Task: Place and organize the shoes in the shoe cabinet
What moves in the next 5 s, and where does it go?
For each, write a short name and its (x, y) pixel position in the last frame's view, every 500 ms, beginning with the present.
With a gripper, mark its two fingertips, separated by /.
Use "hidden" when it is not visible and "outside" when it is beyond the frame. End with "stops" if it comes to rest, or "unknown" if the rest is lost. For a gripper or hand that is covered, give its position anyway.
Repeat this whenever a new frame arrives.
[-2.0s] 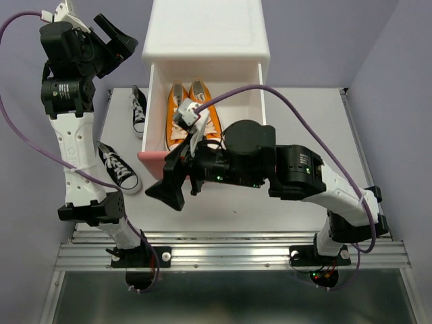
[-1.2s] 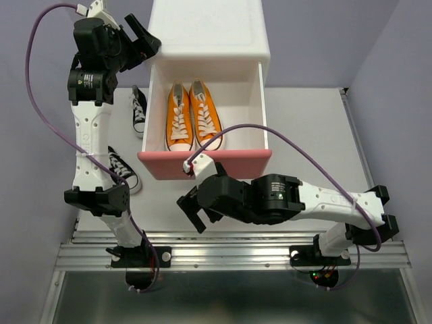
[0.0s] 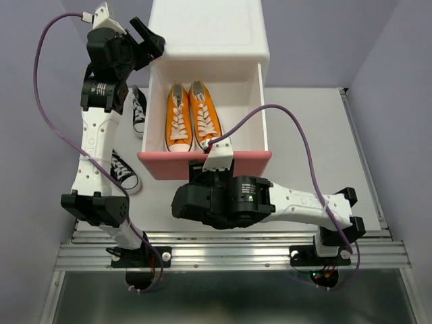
dark pink drawer: (205, 122) (204, 117) (205, 109) (205, 92) (205, 84) stops
light pink drawer: hidden hidden hidden (207, 126) (207, 126) (207, 126) (207, 126) (207, 126) (207, 127) (208, 131) (209, 142)
orange sneaker: (179, 117) (178, 112) (179, 101) (180, 75) hidden hidden hidden hidden hidden hidden hidden
orange sneaker: (205, 116) (205, 110) (205, 99) (204, 75) hidden hidden hidden hidden hidden hidden hidden
robot's right gripper: (194, 172)/(214, 170) (187, 168)/(208, 165) (189, 147)/(209, 145) (198, 106)/(216, 104) (197, 85)/(214, 84) (198, 106)/(226, 102) (197, 130)/(223, 128) (192, 135)/(216, 136) (198, 131)/(214, 133) (201, 140)/(216, 141) (198, 167)/(214, 168)

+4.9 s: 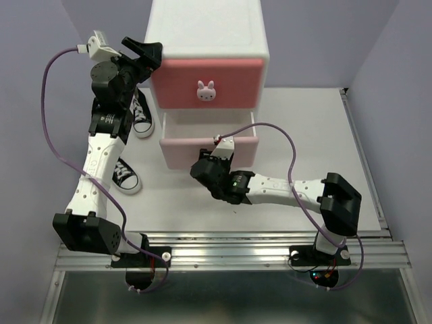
light pink drawer: (209, 140) (210, 151) (210, 161) stops
robot's left gripper: (144, 60)/(160, 46) (142, 61)/(158, 48) (142, 65)/(158, 52) (143, 65)/(159, 51) (142, 65)/(158, 52) (141, 68)/(157, 53) (142, 66)/(160, 52) (140, 54)/(161, 42) (121, 24)/(143, 11) (88, 65)/(107, 47) (95, 156)/(110, 137)
robot's right gripper: (199, 163)/(214, 164) (198, 192)/(214, 193) (201, 210)/(217, 212) (191, 221)/(218, 220) (173, 210)/(200, 199) (193, 133)/(220, 131) (235, 125)/(259, 132) (243, 131)/(268, 138) (247, 134)/(271, 142) (250, 139)/(276, 146) (251, 149)/(276, 155)

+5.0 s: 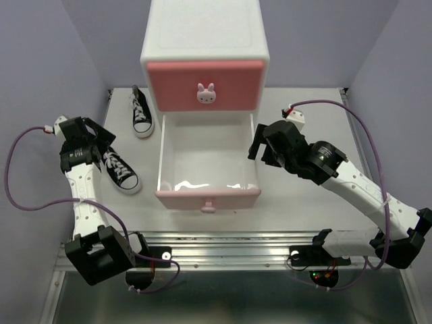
black sneaker: (119, 169) (119, 169) (119, 169) (119, 169) (119, 169) (108, 136) (110, 117) (139, 138) (159, 148) (182, 149) (193, 149)
robot's left gripper: (95, 157)/(110, 138) (95, 166)/(111, 150) (98, 165)/(115, 151) (108, 168)/(124, 155) (115, 162)/(115, 162) (103, 130)/(104, 130) (103, 111)/(103, 110) (140, 130)/(140, 130) (154, 141)/(154, 140) (175, 139)/(175, 138) (187, 143)/(187, 142)
robot's right gripper: (251, 149)/(276, 155) (243, 159)/(268, 163) (233, 158)/(259, 161) (230, 158)/(256, 160) (231, 158)/(256, 161) (237, 153)/(262, 157) (246, 151)/(271, 157) (250, 152)/(276, 158) (253, 155)/(279, 162) (253, 155)/(279, 162) (257, 156)/(282, 163)

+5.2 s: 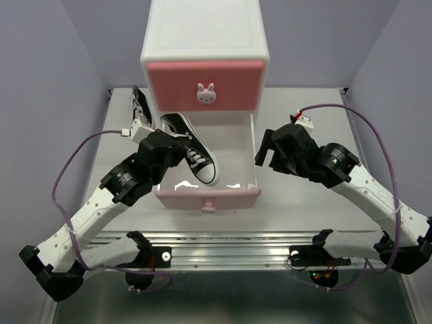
black sneaker: (193, 149) (194, 152) (194, 156) (190, 155) (187, 156) stops
robot's left gripper: (187, 142)/(187, 141) (189, 147)/(190, 146) (192, 150)/(193, 150) (189, 149)/(190, 149) (186, 149)/(187, 149) (187, 151)/(188, 151) (182, 151)/(197, 149) (176, 143)/(199, 139) (161, 119)/(185, 112) (115, 119)/(135, 105) (121, 107)/(138, 97)

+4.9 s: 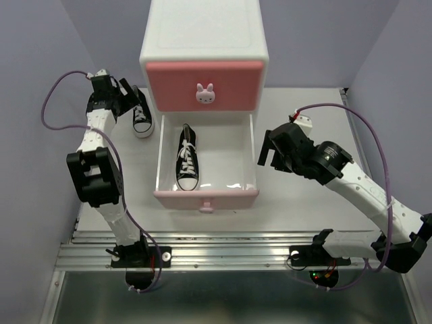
black sneaker: (142, 113) (142, 113) (142, 113) (139, 112) (128, 108) (128, 120) (150, 145) (158, 146) (177, 149) (191, 151) (198, 153)
robot's left gripper: (121, 111)/(138, 100) (126, 105)/(142, 95) (136, 111)/(142, 108) (139, 110)/(139, 110) (122, 105)/(122, 105) (134, 124)/(134, 124) (146, 141)/(146, 141) (152, 142)/(152, 142) (172, 144)/(172, 144) (186, 147)/(186, 147) (192, 150)/(192, 150)
robot's right gripper: (261, 157)/(288, 162) (270, 136)/(294, 146) (272, 128)/(295, 138) (275, 125)/(298, 136) (277, 124)/(300, 135) (278, 126)/(302, 136) (277, 134)/(301, 143) (278, 137)/(302, 146) stops

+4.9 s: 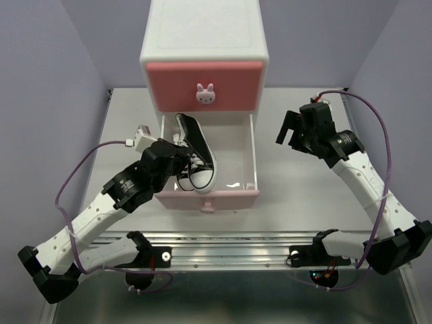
black sneaker: (196, 153) (201, 155) (207, 150) (210, 148) (210, 148) (208, 148) (206, 148) (208, 149) stops
robot's left gripper: (191, 149)/(192, 149) (196, 151)/(196, 151) (202, 146)/(202, 146) (206, 143)/(206, 143) (205, 144)/(205, 144) (206, 143)/(206, 143) (202, 147)/(202, 147) (205, 147)/(205, 147) (204, 149)/(204, 149) stops

